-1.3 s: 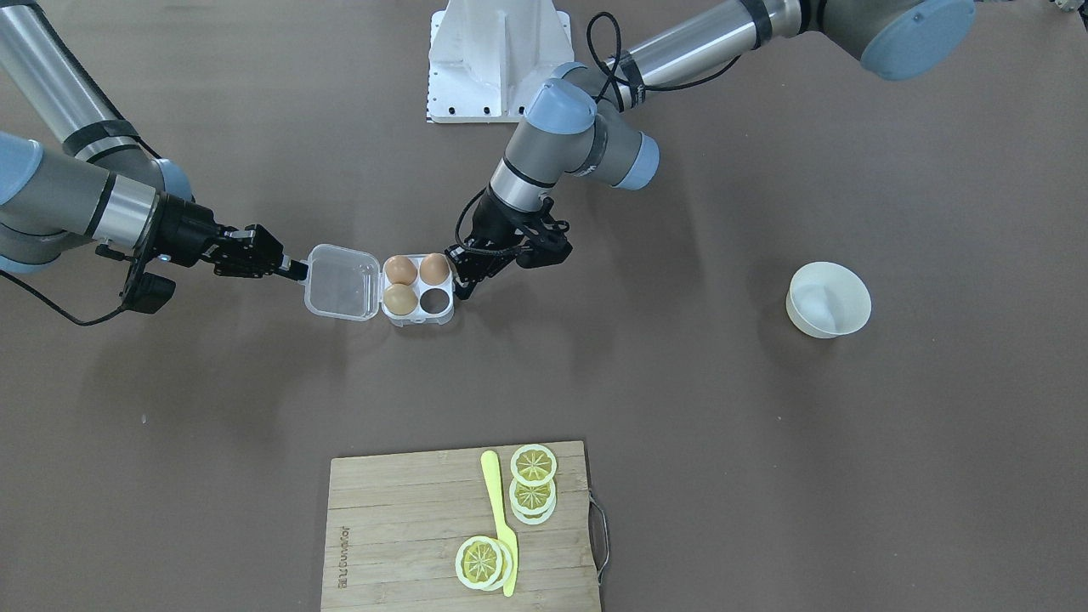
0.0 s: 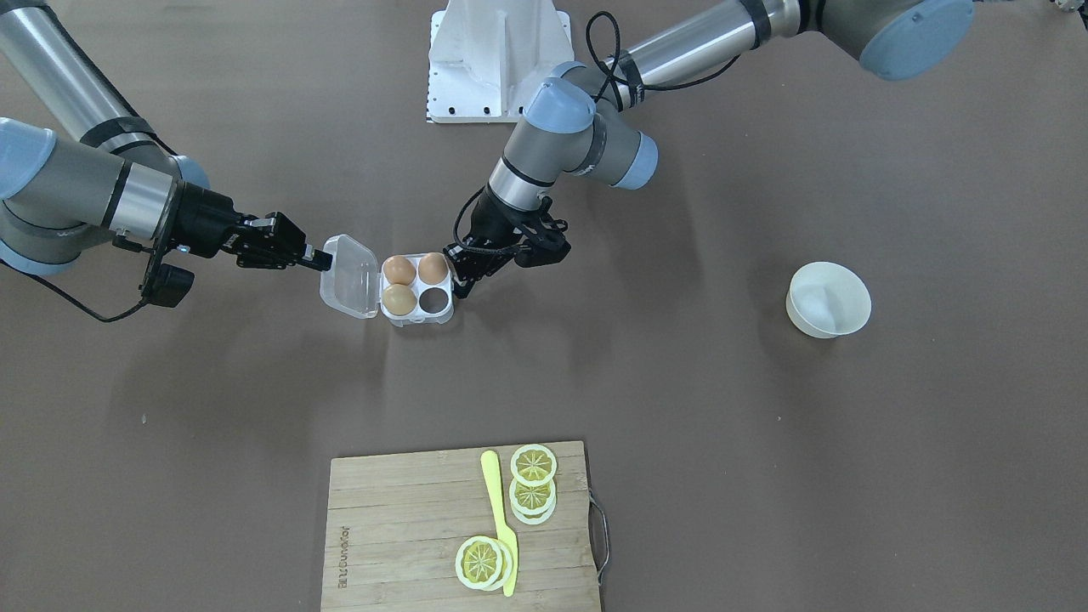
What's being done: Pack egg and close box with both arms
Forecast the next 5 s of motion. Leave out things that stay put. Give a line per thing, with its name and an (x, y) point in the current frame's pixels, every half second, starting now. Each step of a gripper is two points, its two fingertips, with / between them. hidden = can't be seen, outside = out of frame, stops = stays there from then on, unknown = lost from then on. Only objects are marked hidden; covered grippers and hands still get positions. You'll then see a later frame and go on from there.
robot's right gripper: (331, 265)/(330, 265) (341, 263)/(340, 263) (363, 257)/(363, 258) (369, 257)/(369, 257) (377, 256)/(376, 257) (383, 255)/(382, 255) (390, 254)/(389, 255) (403, 254)/(402, 254) (414, 249)/(408, 254) (432, 239)/(413, 254) (435, 238)/(415, 254)

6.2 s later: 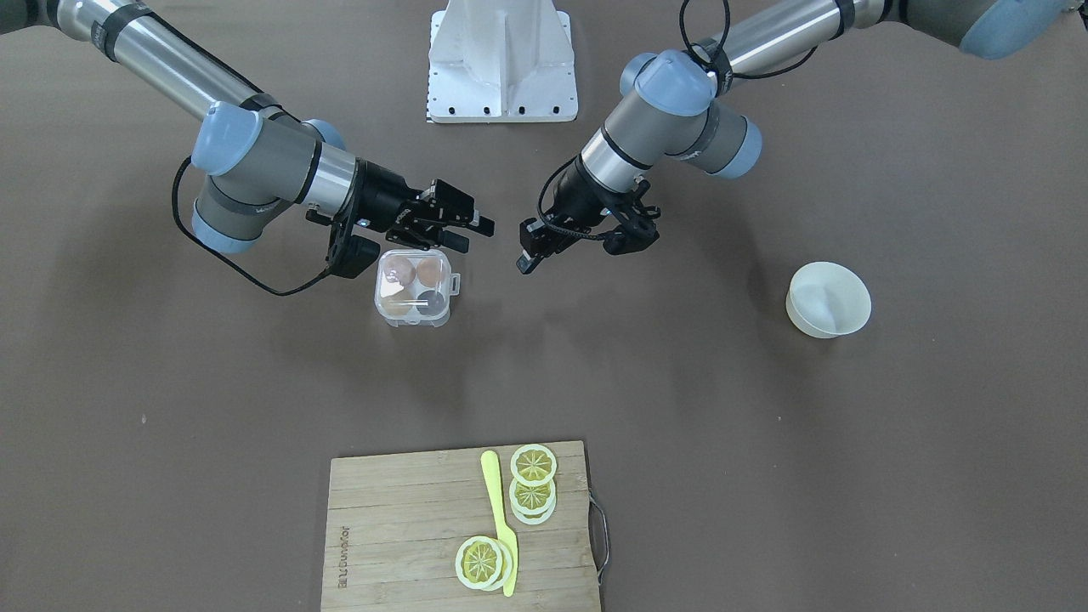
robot's left gripper: (521, 271)/(521, 271) (532, 278)/(532, 278) (632, 322)/(628, 325) (763, 343)/(739, 366) (945, 356)/(918, 375) outside outside outside outside outside outside
robot's right gripper: (492, 232)/(469, 247) (509, 216)/(483, 234) (537, 139)/(499, 165) (496, 109)/(453, 141) (310, 218)/(255, 250) (104, 305)/(12, 326) outside outside outside stops

